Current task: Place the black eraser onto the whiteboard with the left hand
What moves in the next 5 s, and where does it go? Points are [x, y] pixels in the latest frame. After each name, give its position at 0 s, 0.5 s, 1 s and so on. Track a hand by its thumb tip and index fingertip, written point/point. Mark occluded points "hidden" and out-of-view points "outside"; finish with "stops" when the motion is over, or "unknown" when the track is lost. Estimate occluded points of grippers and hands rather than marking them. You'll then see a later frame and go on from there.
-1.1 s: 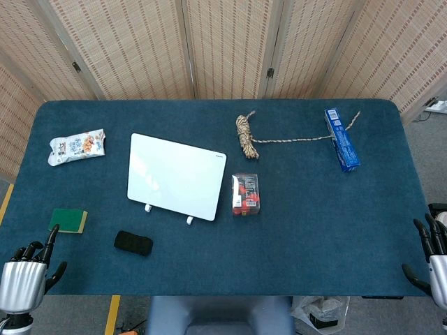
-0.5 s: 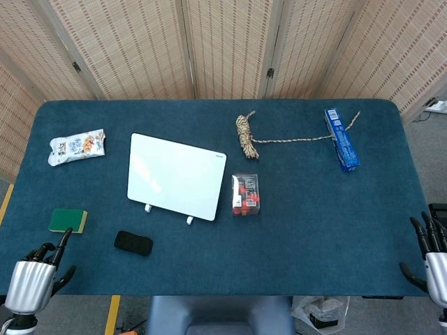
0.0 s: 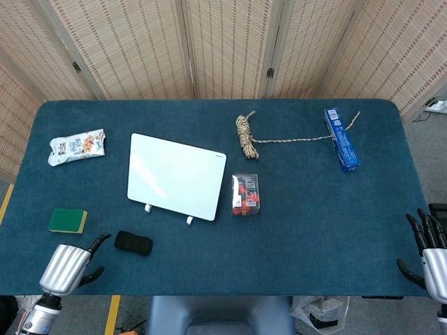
black eraser: [133, 243] [133, 243] [133, 243] [133, 243] [132, 233] [138, 208] [160, 188] [169, 179] stops
left robot hand: [102, 268]/[110, 235] [123, 261]/[132, 230] [129, 258]/[138, 230] [130, 254]/[136, 229] [131, 243]/[132, 220] [138, 218]/[133, 197] [159, 199]/[155, 179] [167, 189]/[166, 169] [169, 184]/[169, 165] [169, 186]/[171, 165] [164, 190]/[168, 161]
right robot hand: [399, 261]/[408, 215] [400, 260]/[409, 215] [402, 261]/[414, 216] [402, 262]/[413, 216] [402, 262]/[413, 216] [405, 261]/[419, 216] [412, 261]/[429, 216] [414, 262]/[431, 216] stops

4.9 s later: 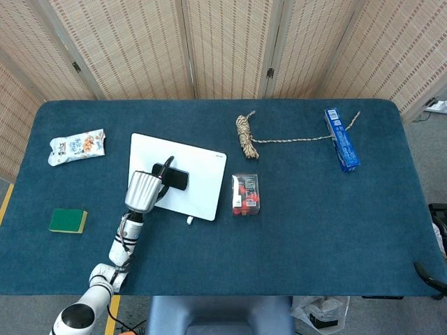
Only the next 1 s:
left robot hand: [168, 186]/[172, 157] [148, 207]/[151, 178] [89, 249]/[83, 211]
right robot hand: [416, 263]/[433, 217] [414, 263]/[431, 218] [404, 261]/[417, 216]

